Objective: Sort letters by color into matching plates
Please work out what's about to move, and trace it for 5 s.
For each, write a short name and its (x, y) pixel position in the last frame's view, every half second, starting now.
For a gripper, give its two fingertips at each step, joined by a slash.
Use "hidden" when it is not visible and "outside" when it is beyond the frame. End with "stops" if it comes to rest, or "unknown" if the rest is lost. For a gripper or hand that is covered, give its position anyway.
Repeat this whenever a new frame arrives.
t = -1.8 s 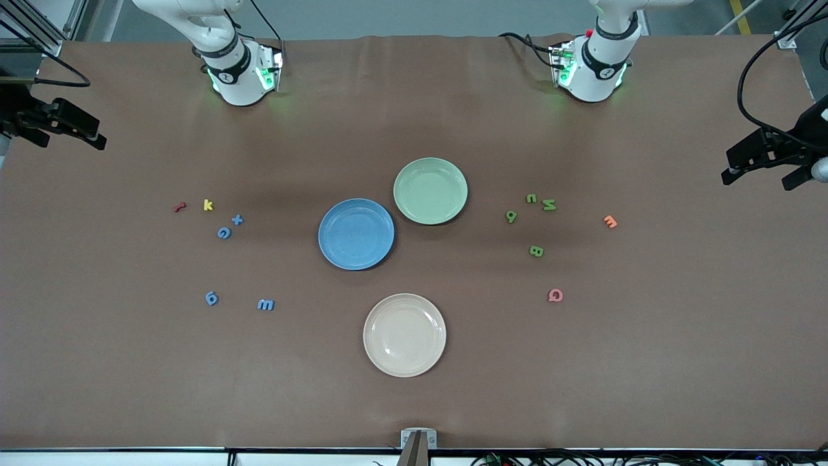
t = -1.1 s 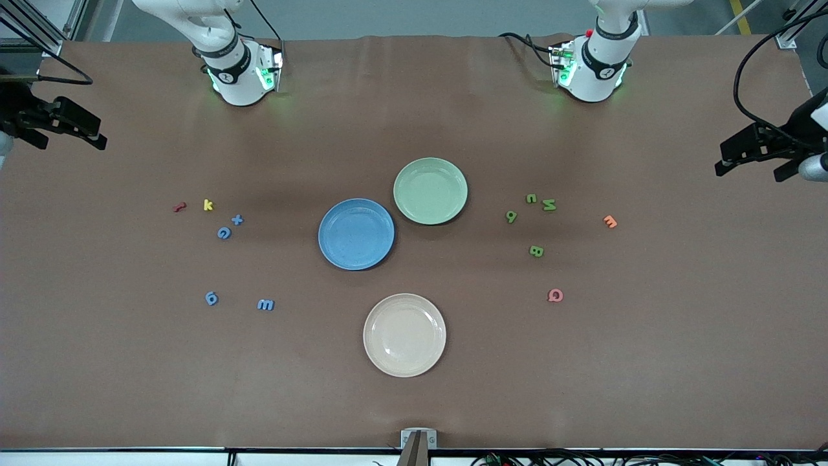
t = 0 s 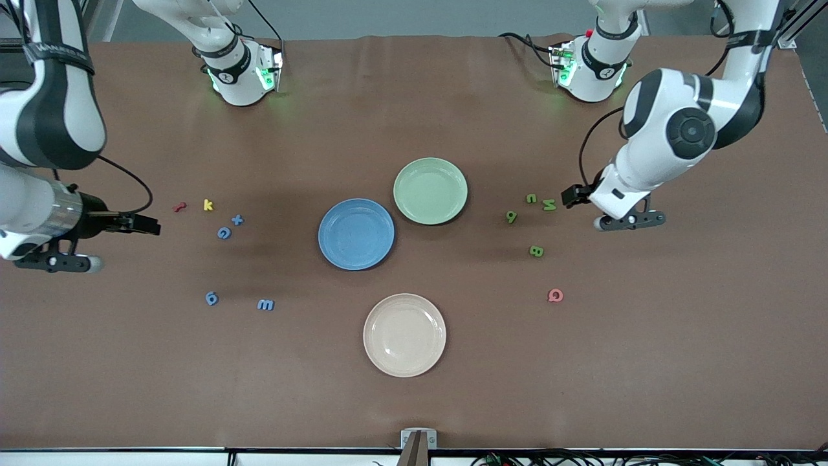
blue letter x: (238, 220) hidden hidden hidden hidden hidden hidden hidden hidden hidden (255, 214)
robot's left gripper: (570, 205)/(607, 202) (546, 212)/(580, 210) (538, 209)/(570, 208) (536, 207)/(566, 205) (536, 207)/(565, 205) (539, 208)/(566, 206) (541, 209)/(563, 207) (544, 209)/(557, 208) (545, 213)/(557, 212) (537, 207)/(549, 205) (483, 195)/(495, 193)
robot's right gripper: (115, 228)/(156, 230) (170, 211)/(196, 215) (207, 218)/(229, 222) (229, 225)/(250, 230) (229, 224)/(250, 228) (228, 222)/(249, 226) (229, 220)/(249, 225) (234, 223)/(244, 225) (237, 219)/(247, 222) (279, 226)/(279, 227) (323, 228)/(323, 228)

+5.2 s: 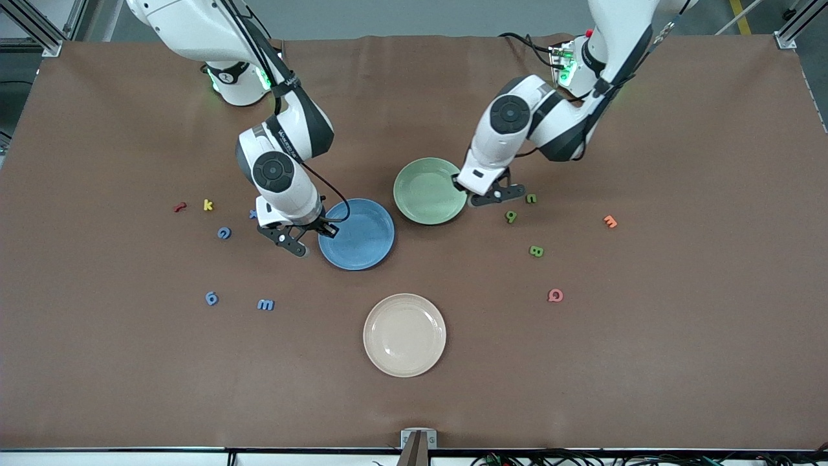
blue letter G: (224, 233) hidden hidden hidden hidden (224, 233) hidden hidden hidden (353, 229) (353, 229)
robot's left gripper: (466, 191)/(478, 188) (441, 190)/(452, 186) (428, 184)/(440, 181) (424, 179)/(436, 176) (423, 192)/(451, 184) (465, 205)/(499, 198) (504, 208)/(538, 202) (520, 211)/(553, 207) (518, 204)/(549, 201) stops
robot's right gripper: (322, 231)/(322, 231) (283, 232)/(300, 238) (216, 238)/(249, 243) (199, 236)/(225, 238) (203, 234)/(229, 236) (212, 234)/(233, 235) (221, 235)/(232, 235) (275, 226)/(287, 229) (339, 218)/(350, 224) (314, 218)/(344, 232) (261, 217)/(293, 226)

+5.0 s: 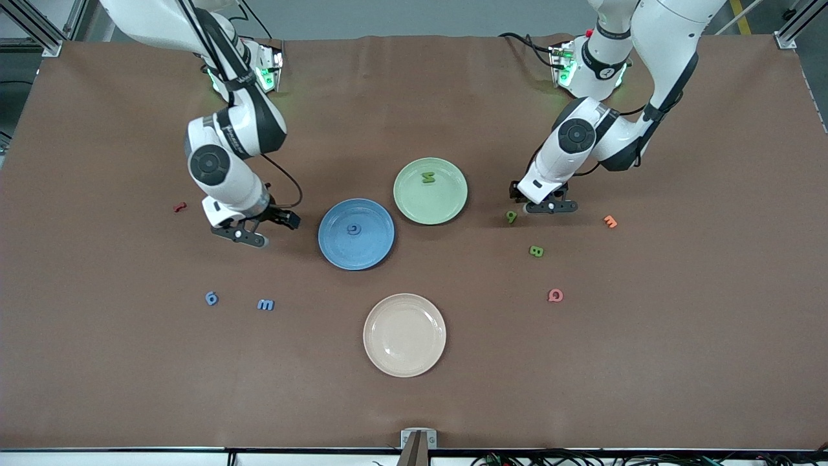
robot's left gripper: (518, 200)/(543, 199) (525, 202)/(538, 202) (528, 203)/(537, 202) (527, 205)/(536, 205) (512, 205)/(521, 204) (484, 195)/(493, 193) (456, 188)/(465, 187) (442, 186)/(450, 184) (436, 188)/(454, 185) (449, 201)/(480, 193) (484, 214)/(516, 209)
robot's right gripper: (260, 217)/(292, 226) (235, 219)/(259, 223) (240, 216)/(263, 219) (246, 216)/(262, 219) (251, 217)/(259, 219) (282, 224)/(291, 226) (342, 231)/(357, 238) (316, 243)/(344, 255) (256, 282)/(286, 289) (248, 300)/(279, 304) (251, 304)/(281, 306)

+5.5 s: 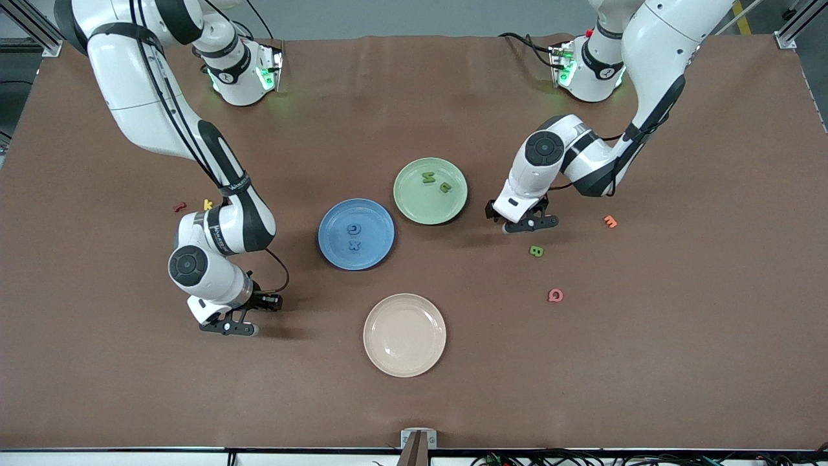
robot's left gripper: (497, 220)/(527, 215) (497, 215)/(523, 213) (501, 216)/(519, 214) (505, 220)/(516, 219) (502, 222)/(512, 221) (471, 208)/(482, 205) (430, 200)/(441, 196) (417, 199)/(428, 196) (415, 198)/(425, 195) (409, 205)/(435, 196) (436, 215)/(466, 207)
robot's right gripper: (256, 306)/(276, 308) (265, 301)/(279, 304) (310, 259)/(323, 265) (337, 224)/(358, 238) (282, 239)/(316, 251) (201, 277)/(237, 284) (182, 298)/(216, 299) (188, 305)/(211, 304) (201, 301)/(223, 300) (206, 301)/(219, 300) (216, 292)/(227, 293)

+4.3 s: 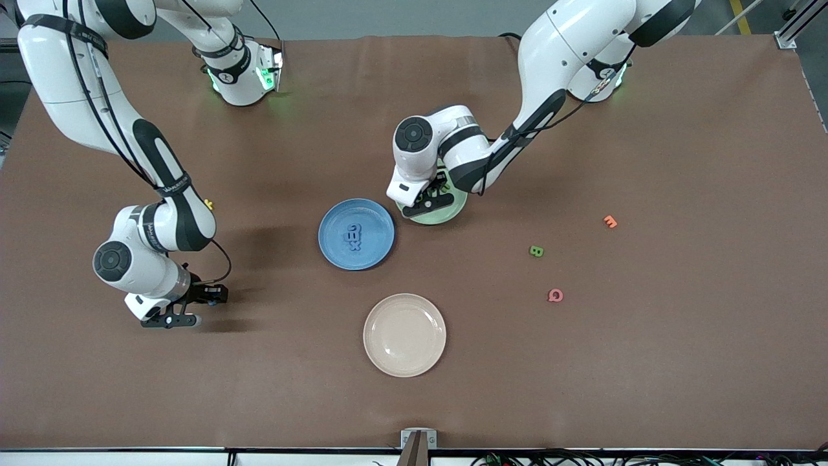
robot's left gripper: (412, 199)/(428, 194) (420, 215)/(450, 206) (464, 221)/(495, 214) (507, 234)/(540, 229) (531, 242)/(564, 243) (525, 241)/(557, 245) (530, 245)/(561, 251) (526, 248)/(555, 254) (528, 252)/(549, 257) (532, 255)/(544, 257) (529, 252)/(542, 254)
robot's right gripper: (203, 301)/(224, 300) (207, 300)/(218, 300) (255, 275)/(266, 277) (331, 231)/(342, 237) (322, 223)/(350, 239) (258, 232)/(294, 244) (158, 214)/(201, 220) (90, 201)/(136, 206) (84, 200)/(132, 204) (82, 183)/(131, 187) (77, 158)/(129, 162)

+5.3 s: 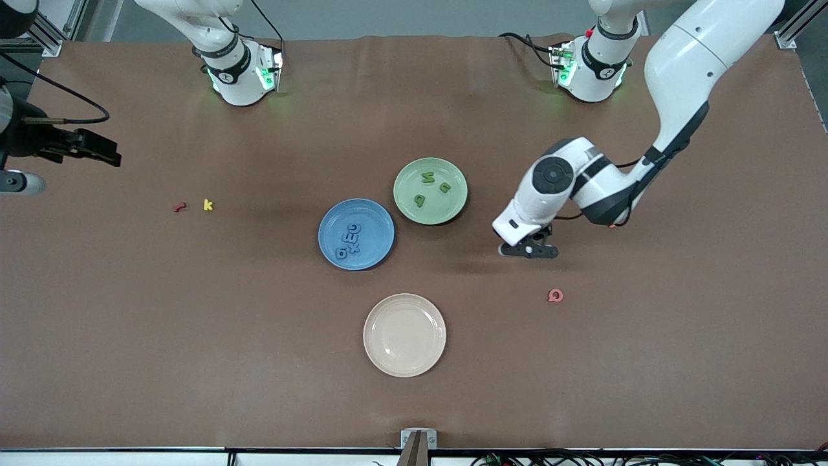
robot's left gripper: (509, 240)/(522, 240) (458, 212)/(471, 211) (438, 200)/(450, 198) (431, 197)/(443, 196) (428, 200)/(441, 198) (419, 205)/(452, 200) (447, 223)/(481, 217) (473, 238)/(507, 230) (502, 242)/(537, 239) (575, 245)/(610, 244) (662, 237)/(702, 233)
robot's right gripper: (65, 158)/(118, 161) (40, 157)/(94, 156) (25, 141)/(79, 140) (28, 140)/(82, 138) (30, 140)/(84, 137) (36, 140)/(90, 136) (35, 142)/(89, 138) (41, 143)/(93, 141) stops

